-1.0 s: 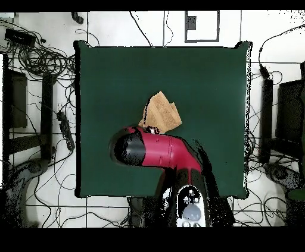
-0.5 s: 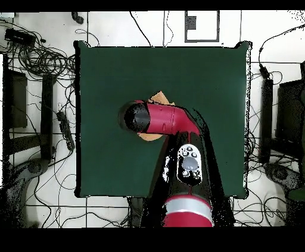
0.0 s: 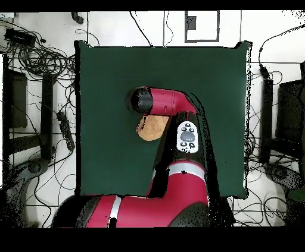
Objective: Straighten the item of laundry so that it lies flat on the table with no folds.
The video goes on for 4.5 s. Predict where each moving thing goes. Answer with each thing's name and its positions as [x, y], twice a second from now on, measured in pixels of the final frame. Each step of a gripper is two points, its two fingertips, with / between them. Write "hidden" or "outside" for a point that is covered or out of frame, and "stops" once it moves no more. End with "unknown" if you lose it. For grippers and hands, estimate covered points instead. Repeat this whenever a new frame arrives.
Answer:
gripper: [149, 94]/[158, 93] [151, 91]/[160, 90] [150, 91]/[159, 90] [147, 89]/[156, 88] [146, 85]/[156, 84] [148, 88]/[158, 87] [152, 102]/[162, 101] [154, 103]/[163, 103] [162, 102]/[162, 102] [161, 102]/[161, 102]

